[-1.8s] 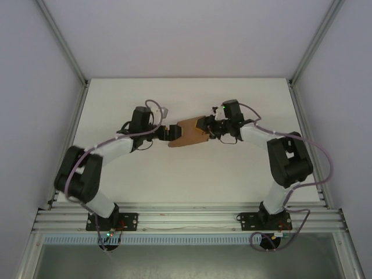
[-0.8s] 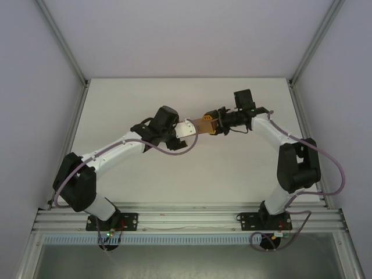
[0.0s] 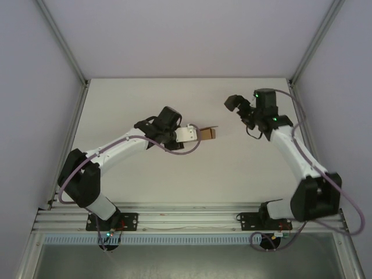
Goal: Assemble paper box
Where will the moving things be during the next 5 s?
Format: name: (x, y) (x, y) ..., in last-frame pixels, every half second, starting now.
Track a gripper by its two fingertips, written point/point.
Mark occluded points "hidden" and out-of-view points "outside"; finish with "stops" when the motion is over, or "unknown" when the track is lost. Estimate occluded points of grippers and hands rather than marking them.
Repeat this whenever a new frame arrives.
brown cardboard box: (199, 134) (198, 142) (198, 142) (198, 141) (201, 137) (202, 135) (201, 135) (199, 135) (199, 135) (195, 132) (193, 130)
robot's left gripper: (184, 137)/(185, 145) (185, 144)/(185, 151) (186, 143)/(186, 151) (187, 141)/(188, 148) (188, 139)/(189, 147) (190, 138)/(190, 145) (190, 139)/(190, 146) (189, 138)/(190, 145) (188, 136)/(190, 148) (183, 120)/(191, 135) (176, 123)/(180, 126)
robot's right gripper: (223, 106)/(238, 114) (216, 131)/(224, 120) (211, 133)/(212, 129) (209, 130)/(209, 130) (210, 126)/(210, 126) (211, 123)/(211, 123) (213, 130)/(213, 130) (212, 129)/(212, 129) (212, 128)/(212, 128) (208, 125)/(208, 125) (205, 125)/(205, 125)

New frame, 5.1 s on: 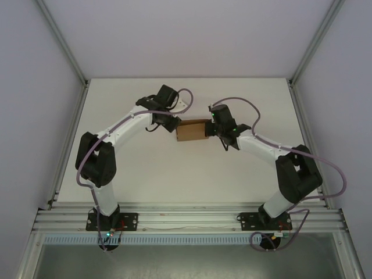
robot's left gripper: (177, 124)/(179, 125) (179, 124)/(179, 125) (178, 119)/(178, 119) (177, 116)/(178, 116) (170, 122)/(177, 121) (168, 123)/(178, 124) (176, 124)/(182, 124) (177, 120)/(182, 119) (163, 111)/(173, 114) (171, 109)/(175, 115) (172, 114)/(174, 116)

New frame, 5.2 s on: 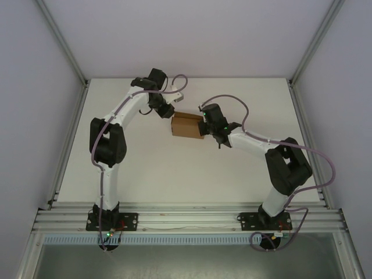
brown cardboard box: (188, 125) (188, 125) (188, 124) (186, 124) (187, 128) (188, 129) (188, 130) (189, 131) (191, 132) (193, 132) (194, 133)
robot's left gripper: (174, 114)/(175, 115) (175, 113)/(176, 115) (176, 113)/(176, 113) (178, 116)/(179, 116) (175, 121)/(175, 121) (175, 125)/(176, 125) (175, 125)/(175, 125) (176, 126)/(176, 126) (180, 127)/(180, 127) stops
robot's right gripper: (200, 123)/(200, 123) (200, 123)/(200, 123) (201, 122)/(201, 122) (202, 125)/(202, 125) (201, 125)/(201, 125) (200, 125)/(200, 125) (201, 125)/(201, 125) (200, 128)/(202, 127) (202, 127)/(211, 124) (202, 121)/(210, 119) (202, 125)/(206, 125)

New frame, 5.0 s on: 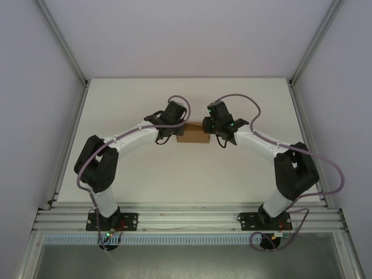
robot's left gripper: (179, 127)/(182, 127) (175, 129)/(185, 132) (172, 122)/(183, 121) (180, 131)/(186, 130) (178, 133)/(183, 132) (174, 136)/(182, 133) (176, 138)/(180, 136) (177, 138)/(178, 137) (172, 135)/(182, 131) (168, 132)/(182, 127) (149, 122)/(167, 119)
robot's right gripper: (202, 125)/(206, 124) (204, 126)/(207, 126) (204, 126)/(207, 126) (204, 127)/(207, 127) (204, 127)/(206, 127) (203, 127)/(205, 127) (202, 127)/(205, 127) (203, 127)/(205, 127) (202, 127)/(206, 127) (197, 125)/(205, 124) (190, 135)/(193, 116)

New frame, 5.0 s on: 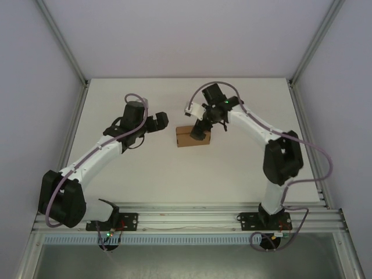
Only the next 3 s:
robot's left gripper: (149, 122)/(167, 119) (142, 129)/(161, 125) (136, 131)/(156, 127) (134, 131)/(154, 128) (109, 129)/(130, 124) (105, 132)/(126, 128) (106, 130)/(126, 126)
robot's right gripper: (190, 135)/(193, 116) (189, 141)/(186, 131) (194, 137)/(191, 127) (192, 153)/(186, 132) (237, 126)/(257, 119) (247, 125)/(268, 124) (251, 127)/(271, 129)

